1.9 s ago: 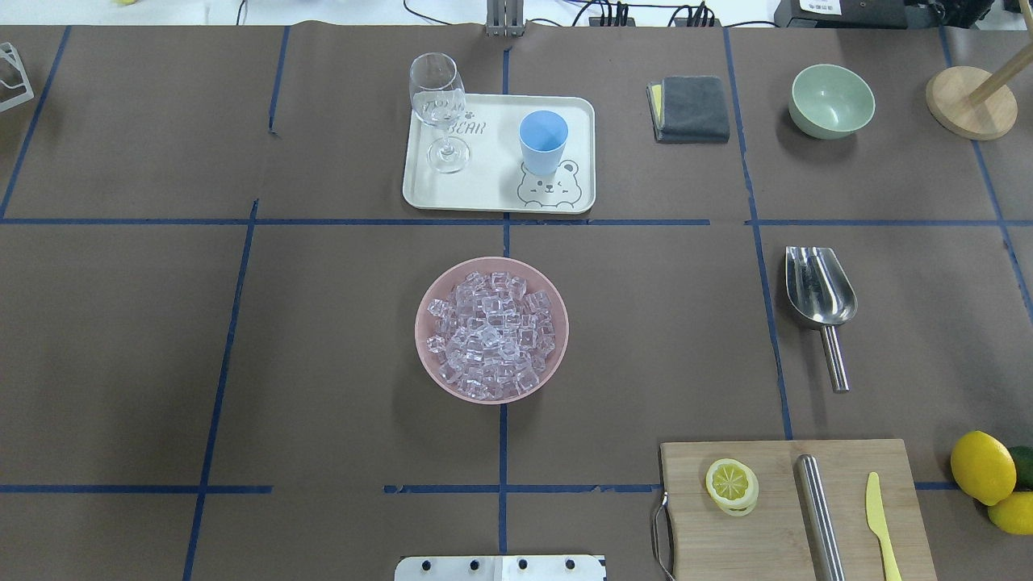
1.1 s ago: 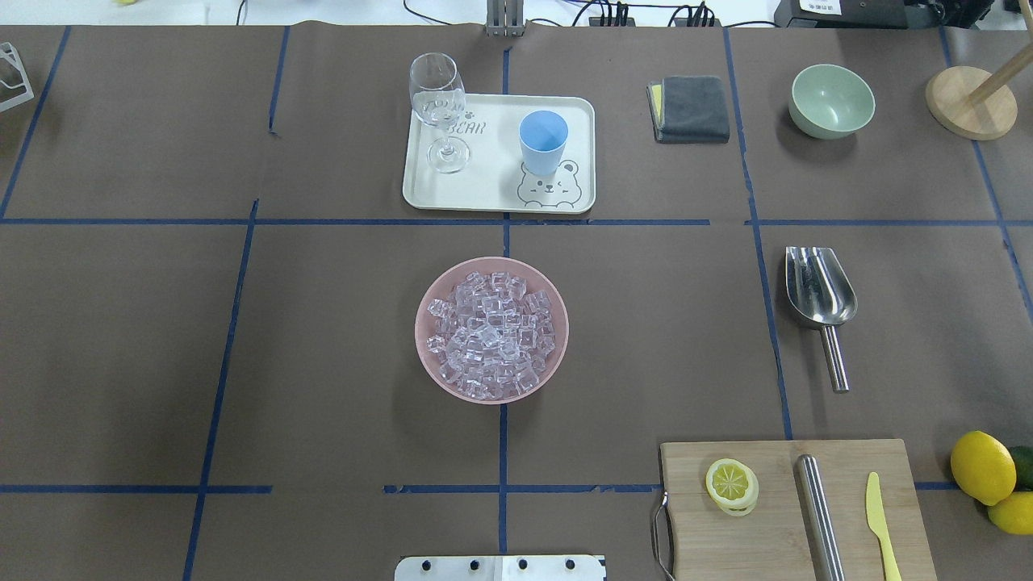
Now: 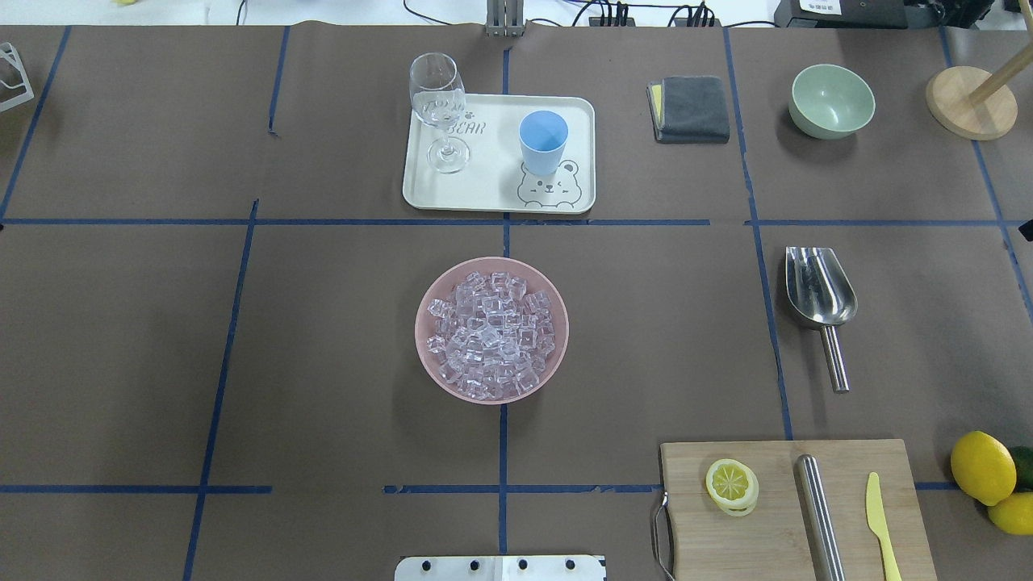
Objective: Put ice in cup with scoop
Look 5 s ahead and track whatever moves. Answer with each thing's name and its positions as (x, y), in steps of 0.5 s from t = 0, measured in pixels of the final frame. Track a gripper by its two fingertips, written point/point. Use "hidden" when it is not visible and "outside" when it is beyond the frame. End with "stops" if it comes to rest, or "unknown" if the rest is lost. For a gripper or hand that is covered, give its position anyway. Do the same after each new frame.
metal scoop: (822, 303) (822, 303) (822, 303) (822, 303) (822, 303) (822, 303) (822, 303) (822, 303) (813, 298) (797, 287) (780, 277)
robot's left gripper: outside (151, 225)/(160, 279) (306, 270)/(302, 327) (367, 306)/(360, 362) (372, 307)/(365, 363) (373, 302)/(367, 359) stops
robot's right gripper: (1023, 237)/outside (1006, 241)/outside (988, 246)/outside (939, 292)/(990, 279) (855, 333)/(912, 333) (809, 349)/(870, 355) (799, 367)/(860, 371) (790, 367)/(847, 370) (801, 365)/(836, 367) (814, 359)/(828, 360) (800, 344)/(814, 343)

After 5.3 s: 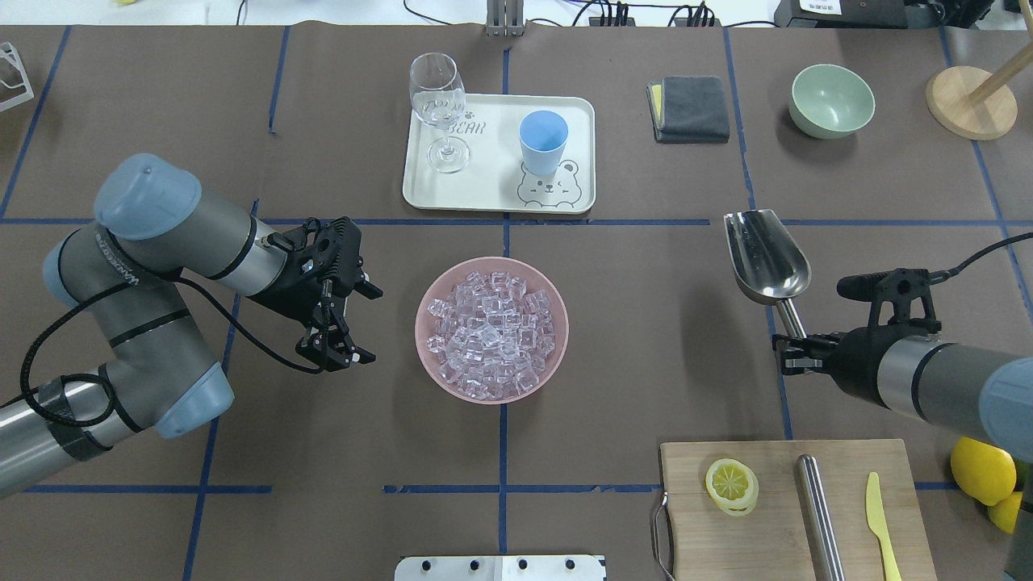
metal scoop: (772, 271) (674, 263) (609, 259) (588, 260) (586, 274) (570, 299) (560, 318) hidden (547, 320) (543, 321) (535, 322)
robot's right gripper: (771, 341)/(785, 339) (692, 336)/(705, 330) (639, 325)/(652, 316) (627, 321)/(640, 312) (631, 339)/(644, 329) (631, 345)/(642, 332) (621, 344)/(629, 328) (611, 341)/(619, 324) (599, 336)/(607, 320) stops

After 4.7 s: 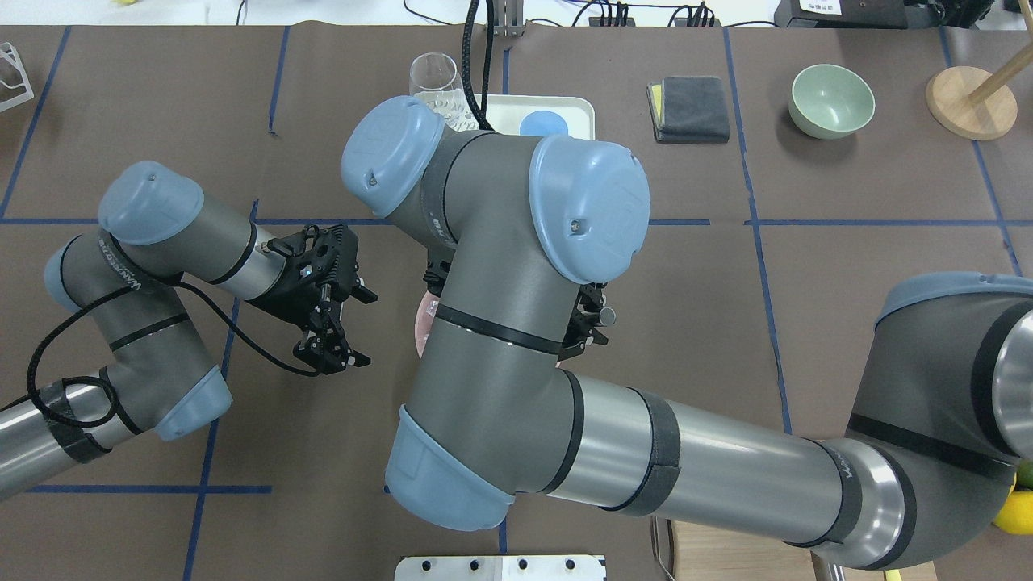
metal scoop: (541, 321) (531, 323) (527, 326) (534, 331) (532, 335) (533, 336) (534, 330) (534, 328) (547, 324) (562, 271) (576, 195)
clear ice cubes: hidden hidden hidden (479, 331) (481, 331) (486, 330) (488, 323) (489, 316) (500, 309) (522, 254) (547, 175)
robot's right gripper: (600, 341)/(606, 324) (591, 342)/(596, 325) (591, 345)/(595, 329) (600, 352)/(603, 337) (611, 359)/(615, 345) (617, 367)/(620, 353) (615, 367)/(619, 353) (613, 369)/(617, 356) (626, 373)/(630, 359) (641, 347)/(648, 334) (635, 274)/(645, 266)

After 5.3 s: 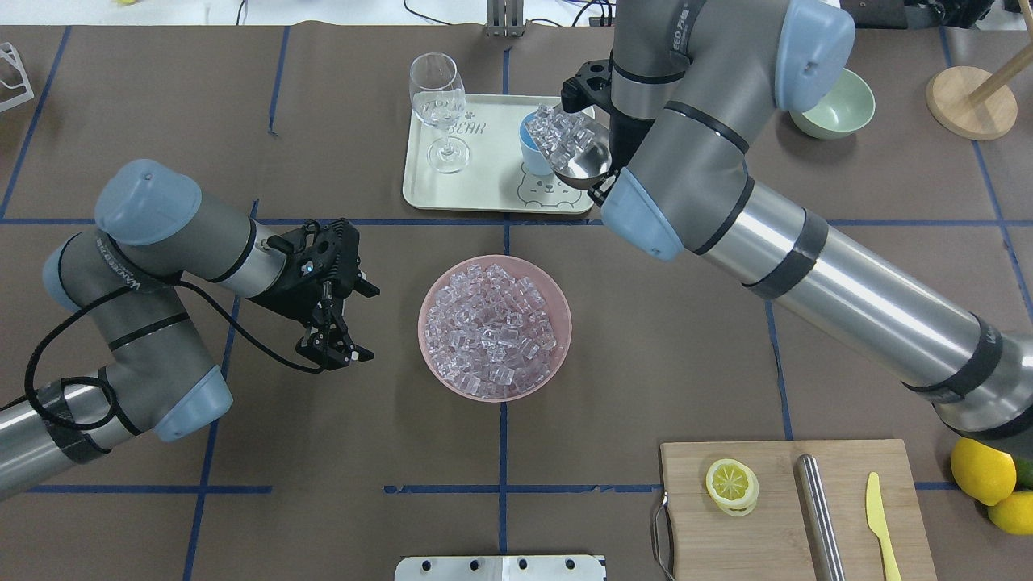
metal scoop: (584, 153) (588, 142) (587, 131) hidden hidden hidden hidden hidden hidden hidden hidden
robot's right gripper: (627, 236)/(639, 229) (619, 207)/(631, 201) (620, 206)/(632, 200) (627, 201)/(639, 194) (640, 203)/(651, 194) (652, 204)/(662, 195) (655, 196)/(665, 187) (657, 188)/(667, 178) (663, 184)/(673, 173) (671, 182)/(681, 171) (669, 191)/(681, 181)

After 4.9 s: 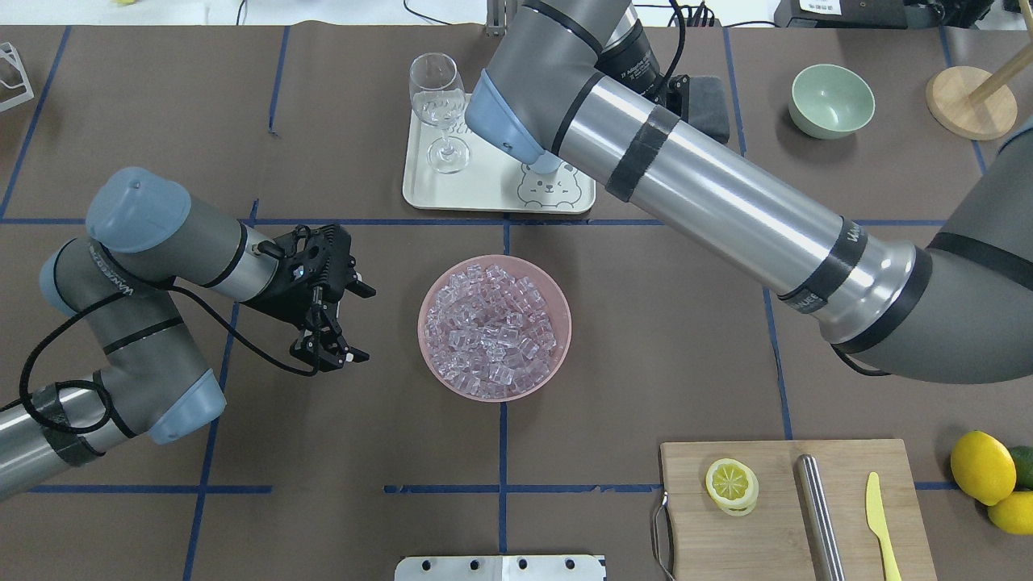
metal scoop: hidden hidden (786, 189) (798, 209) (822, 248) (822, 279) (820, 294) (816, 302) stops
robot's left gripper: (371, 298)/(364, 356) (365, 280)/(363, 339) (328, 222)/(331, 280) (263, 182)/(273, 238) (185, 156)/(205, 207) (104, 142)/(137, 188) (83, 156)/(117, 199) (81, 157)/(116, 200) (78, 160)/(113, 203) (21, 193)/(59, 233) outside
robot's right gripper: (666, 184)/(677, 174) (700, 214)/(714, 207) (771, 258)/(787, 255) (829, 298)/(844, 295) (837, 334)/(852, 331) (829, 366)/(844, 364) (829, 381)/(843, 379) (827, 386)/(841, 384) (811, 384)/(851, 380) (815, 349)/(880, 344) (905, 271)/(973, 272)

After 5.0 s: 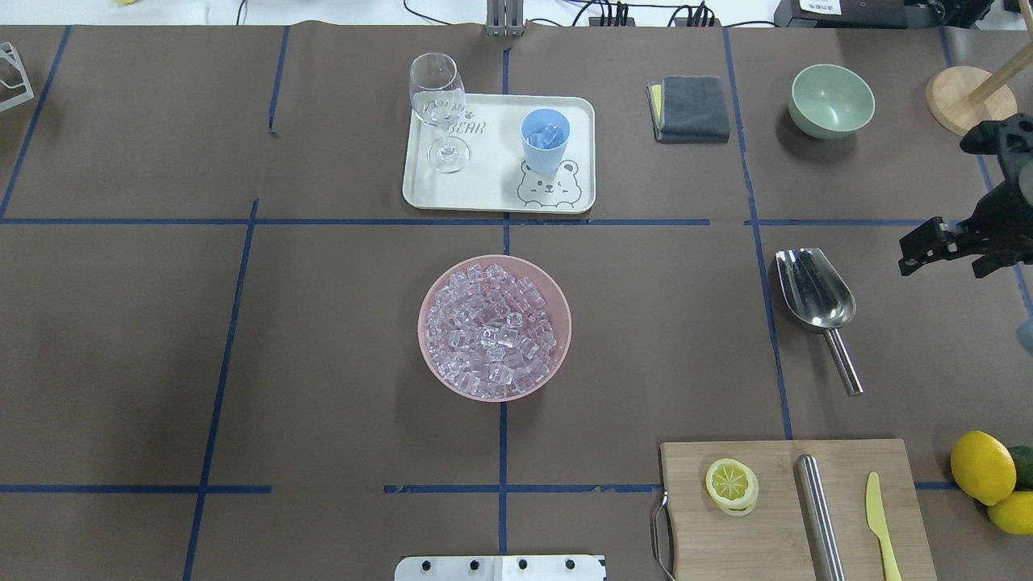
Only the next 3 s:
robot's right gripper: (904, 271)/(972, 273) (1008, 247)/outside outside outside outside outside (1011, 242)/outside

